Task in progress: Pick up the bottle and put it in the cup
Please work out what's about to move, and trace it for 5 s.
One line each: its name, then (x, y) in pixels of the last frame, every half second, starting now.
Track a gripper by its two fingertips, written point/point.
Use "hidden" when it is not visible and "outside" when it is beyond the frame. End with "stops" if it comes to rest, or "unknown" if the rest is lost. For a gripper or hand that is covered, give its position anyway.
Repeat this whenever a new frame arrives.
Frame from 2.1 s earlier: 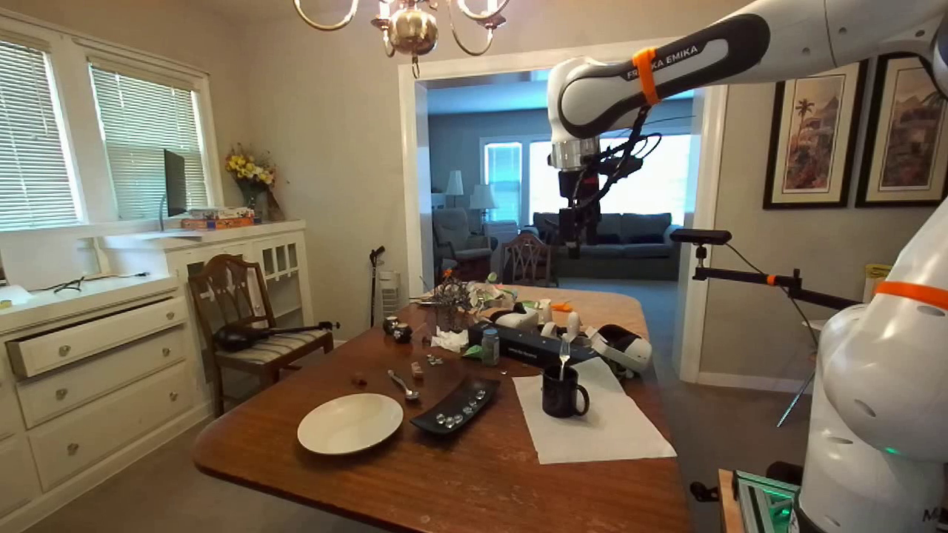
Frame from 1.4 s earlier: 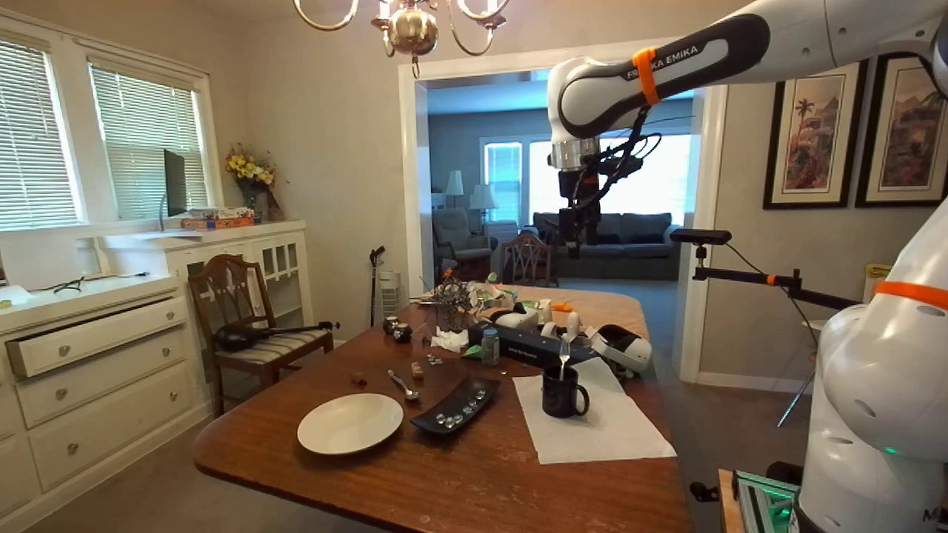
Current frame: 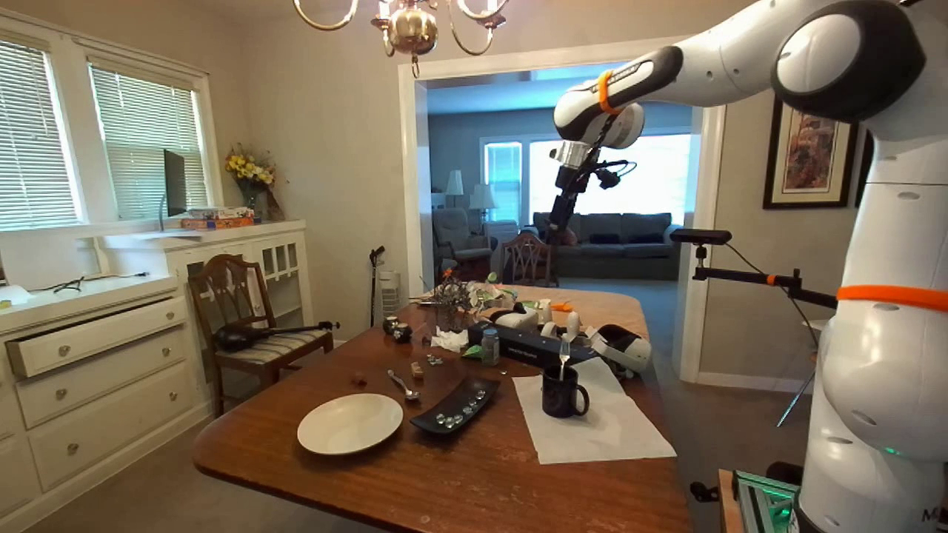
gripper: (560, 234)/(553, 240) (551, 236)/(543, 242) (551, 241)/(539, 247) (545, 258)/(529, 264) (523, 283)/(508, 290) (519, 290)/(504, 297) (514, 301)/(504, 311) (506, 318)/(501, 330) (501, 326)/(497, 338) (497, 329)/(488, 341) (499, 334)/(488, 345)

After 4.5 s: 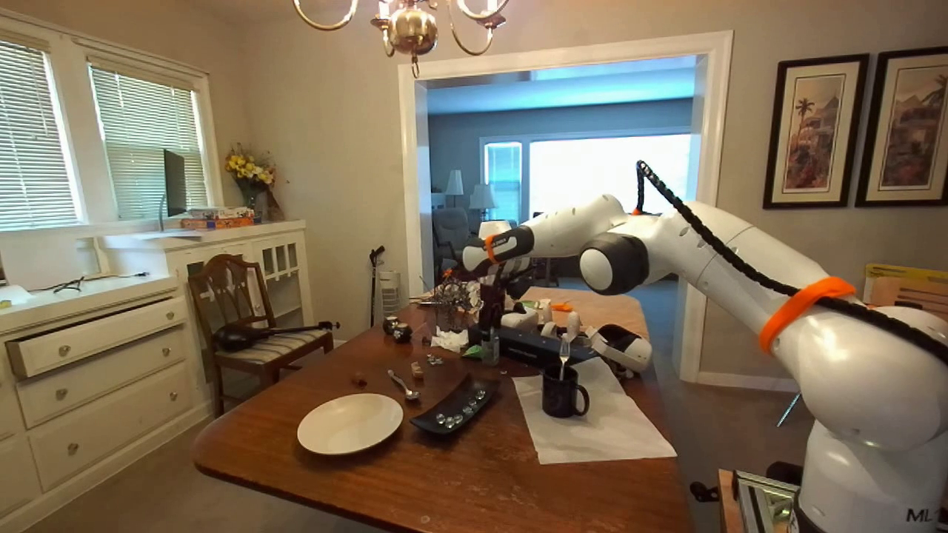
small blue-gray bottle: (490, 346) (490, 346) (490, 346) (490, 346) (498, 339) (508, 330) (516, 322) (509, 329) (502, 345) (508, 352) (518, 355)
gripper: (498, 329)/(488, 341) (499, 334)/(487, 346) (498, 336)/(485, 347) (495, 343)/(488, 350) (495, 343)/(489, 349) (505, 327)/(499, 332) (521, 315)/(516, 320) (512, 320)/(508, 326) (499, 337)/(497, 345) (513, 346)/(511, 355) (519, 346)/(516, 356)

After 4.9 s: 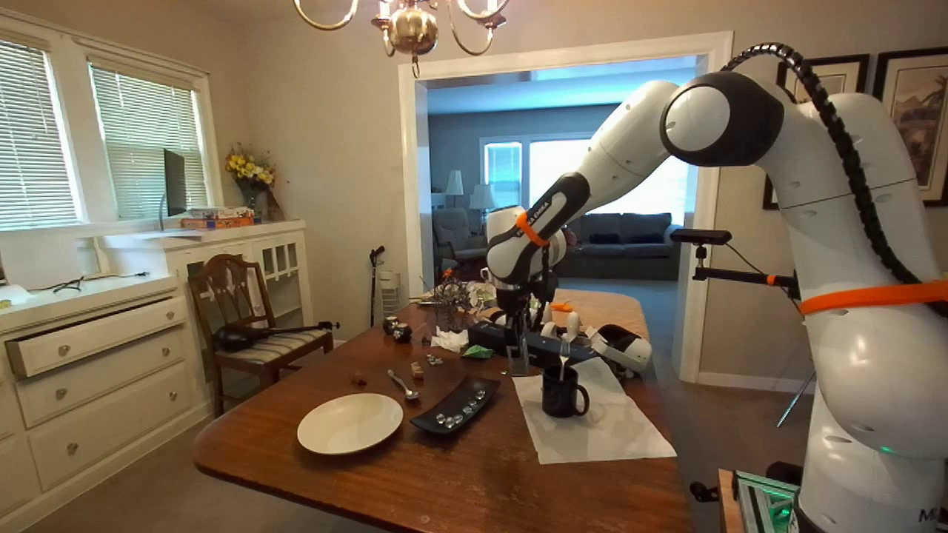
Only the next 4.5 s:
small blue-gray bottle: (517, 355) (537, 356) (557, 362) (557, 363) (557, 364) (558, 366) (559, 370) (560, 374) (566, 375) (569, 379)
gripper: (519, 347)/(517, 356) (534, 342)/(532, 353) (565, 341)/(563, 354) (559, 336)/(555, 350) (560, 350)/(554, 362) (565, 357)/(558, 367) (562, 370)/(554, 379) (564, 378)/(555, 384) (567, 370)/(557, 380) (554, 344)/(550, 349)

